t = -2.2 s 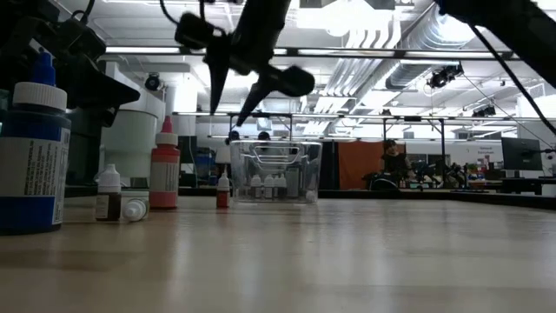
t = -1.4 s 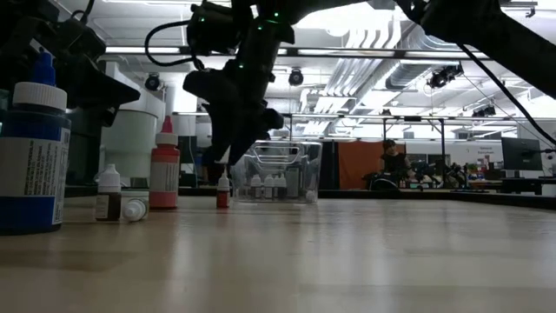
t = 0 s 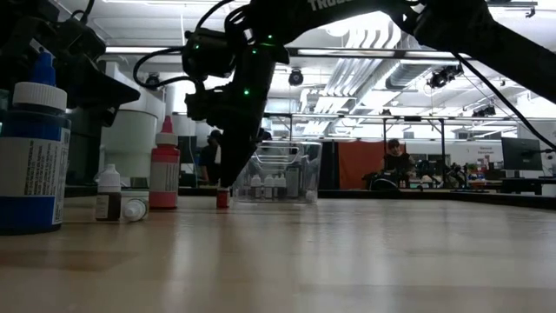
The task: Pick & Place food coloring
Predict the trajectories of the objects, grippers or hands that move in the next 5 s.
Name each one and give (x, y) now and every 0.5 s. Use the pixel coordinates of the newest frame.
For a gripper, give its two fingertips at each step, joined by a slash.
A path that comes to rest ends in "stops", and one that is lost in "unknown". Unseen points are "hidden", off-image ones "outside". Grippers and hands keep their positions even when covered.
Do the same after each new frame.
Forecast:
small red food coloring bottle: (223, 190) (223, 190) (223, 190) (225, 188) (224, 169) (224, 131) (239, 71) (272, 95) (287, 131) (270, 163) (258, 174)
robot's right gripper: (225, 187)/(228, 185) (225, 185)/(227, 185) (225, 185)/(227, 185) (228, 185)/(229, 185) (228, 173)/(229, 173) (227, 128)/(229, 129) (239, 68)/(241, 69) (294, 88)/(296, 88) (289, 127)/(292, 128) (271, 156)/(274, 157) (260, 166)/(262, 166)

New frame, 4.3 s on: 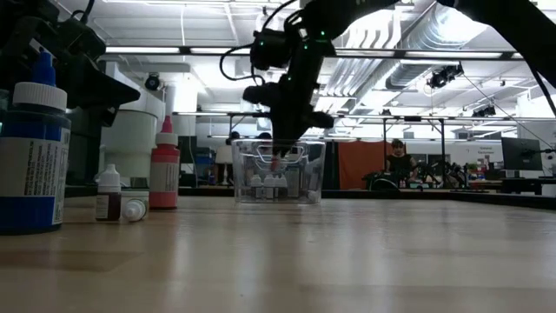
small red food coloring bottle: (276, 158) (261, 171) (258, 178) (257, 183) stops
robot's right gripper: (276, 153)/(279, 154) (259, 164)/(262, 165) (260, 167)/(263, 168) (258, 175)/(263, 176) (258, 175)/(264, 176) (251, 165)/(263, 168) (249, 124)/(260, 129) (259, 75)/(269, 82) (281, 31)/(287, 40) (340, 44)/(341, 59) (416, 43)/(409, 62)

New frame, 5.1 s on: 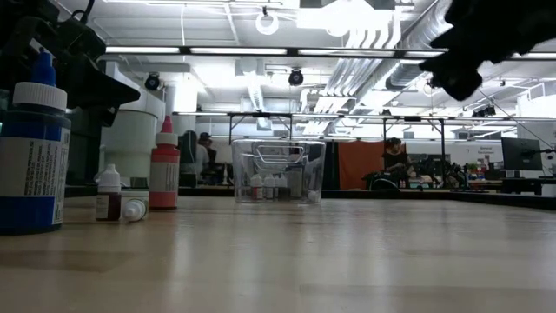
robot's left gripper: (133, 95)/(133, 95) (133, 95)/(133, 95) (133, 95)/(133, 95) (133, 95)/(133, 95) (133, 95)/(133, 95) (133, 95)/(133, 95) (133, 95)/(133, 95) (139, 98)/(139, 98) (137, 75)/(137, 74) (126, 19)/(126, 19) (118, 8)/(118, 8)
robot's right gripper: (425, 45)/(416, 64) (443, 68)/(435, 81) (437, 75)/(432, 82) (429, 99)/(427, 102) (444, 112)/(442, 114) stops

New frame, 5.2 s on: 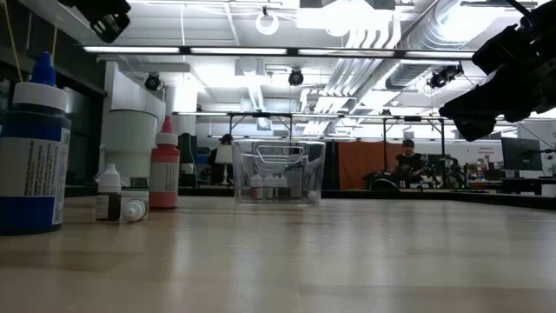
robot's left gripper: (124, 6)/(124, 6) (131, 35)/(131, 35) (167, 52)/(167, 52) (142, 79)/(140, 78) (147, 94)/(121, 74) (139, 137)/(104, 128) (127, 161)/(83, 156) (134, 174)/(88, 171) (136, 177)/(89, 174) (140, 179)/(95, 179) (123, 178)/(95, 177)

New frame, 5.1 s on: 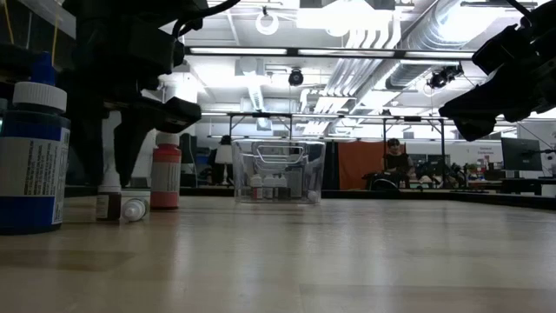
small dark brown food coloring bottle: (109, 194) (109, 194) (107, 152) (106, 111) (114, 77) (190, 46) (229, 56) (251, 98) (269, 139) (278, 161) (281, 171)
robot's left gripper: (120, 179)/(96, 177) (113, 178)/(99, 177) (114, 164)/(101, 163) (112, 104)/(101, 101) (110, 59)/(98, 53) (186, 35)/(181, 29) (230, 43)/(230, 39) (251, 89)/(251, 87) (268, 129)/(268, 129) (278, 159)/(279, 158) (286, 169)/(287, 169)

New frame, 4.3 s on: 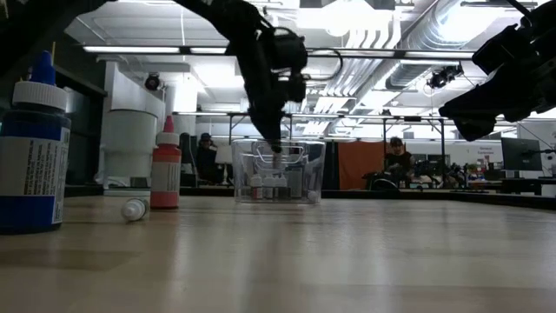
small dark brown food coloring bottle: (277, 156) (280, 167) (282, 177) (284, 185) stops
robot's left gripper: (276, 149)/(276, 149) (285, 170)/(286, 170) (282, 174)/(284, 174) (283, 184)/(286, 183) (280, 184)/(287, 184) (283, 157)/(289, 157) (280, 93)/(281, 89) (243, 44)/(238, 33) (147, 63)/(137, 48) (97, 74)/(84, 54) (25, 25)/outside

